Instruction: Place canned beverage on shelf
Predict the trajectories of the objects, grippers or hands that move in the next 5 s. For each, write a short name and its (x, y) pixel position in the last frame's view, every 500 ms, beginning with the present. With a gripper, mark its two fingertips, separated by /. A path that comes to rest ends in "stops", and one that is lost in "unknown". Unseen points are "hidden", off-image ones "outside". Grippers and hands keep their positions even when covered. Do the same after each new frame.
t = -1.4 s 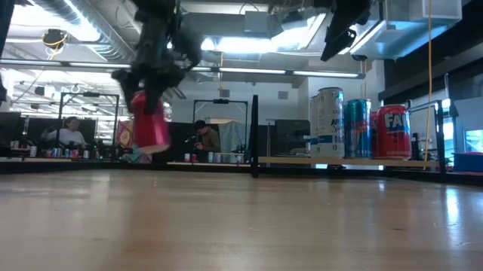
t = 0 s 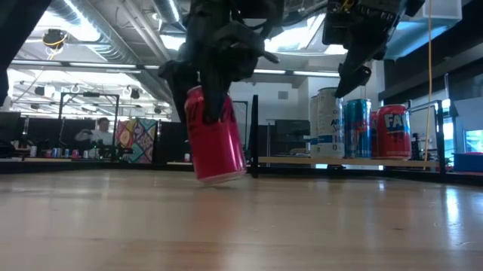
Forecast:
robot's left gripper: (185, 123)/(206, 119) (188, 124)/(217, 118) (178, 66)/(191, 44) (102, 33)/(93, 6) (54, 56)/(37, 24) (54, 56)/(31, 24) stops
robot's right gripper: (341, 78)/(336, 97) (340, 78)/(337, 97) (329, 72)/(327, 92) outside/(270, 27) (207, 14)/(214, 43) (198, 86)/(208, 101) (204, 103)/(214, 114) (202, 114)/(213, 124) (201, 111)/(211, 125) (200, 111)/(210, 124) (198, 116)/(213, 129)

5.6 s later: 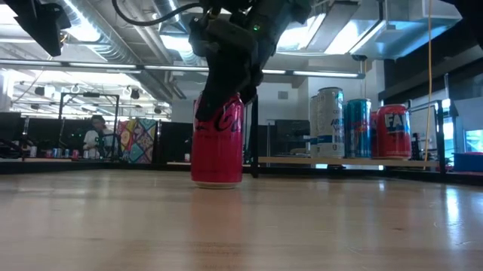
red Coca-Cola can: (217, 139) (251, 55) (265, 80) (279, 104) (291, 126) (291, 131) stops
robot's left gripper: (55, 56)/(30, 24) (56, 56)/(31, 25) (71, 55)/(54, 30) (84, 54)/(72, 33) (84, 54)/(72, 33) (83, 54)/(71, 33) (83, 54)/(71, 33) (84, 54)/(72, 32) (98, 37)/(88, 3) (152, 5)/outside (163, 18)/outside
robot's right gripper: (201, 121)/(210, 129) (233, 37)/(237, 56) (276, 47)/(276, 57) (283, 93)/(284, 97) (280, 117)/(282, 119) (281, 123)/(283, 124) (280, 110)/(282, 111) (291, 5)/(292, 31) outside outside outside

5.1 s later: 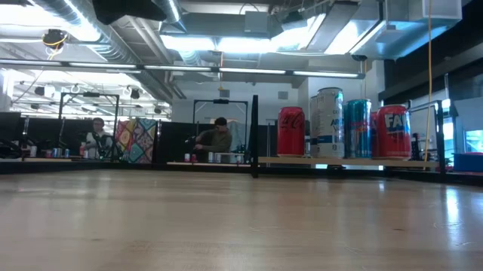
red Coca-Cola can: hidden hidden hidden hidden hidden hidden (385, 50) (301, 81) (294, 120) (293, 128) (293, 129)
robot's left gripper: (163, 18)/outside (162, 19)/outside (161, 19)/outside (161, 19)/outside (159, 19)/outside outside outside (119, 4)/outside outside stops
robot's right gripper: outside outside outside outside outside outside (374, 22)/(368, 39) (290, 60)/(296, 66) (294, 108)/(296, 108) (295, 117)/(293, 115) (293, 117)/(291, 116)

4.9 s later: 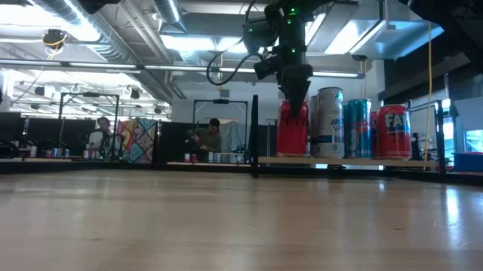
robot's left gripper: outside outside outside outside outside outside outside (104, 11)/(103, 9) (102, 43)/(100, 42) (104, 49)/(102, 48) (104, 49)/(102, 48)
robot's right gripper: (293, 117)/(291, 115) (295, 119)/(291, 117) (295, 108)/(291, 106) (273, 36)/(277, 48) (304, 7)/(305, 8) (368, 25)/(367, 28) (399, 10)/(395, 14) (383, 43)/(380, 46) (377, 56)/(375, 59) (376, 79)/(374, 82) (376, 79)/(374, 82)

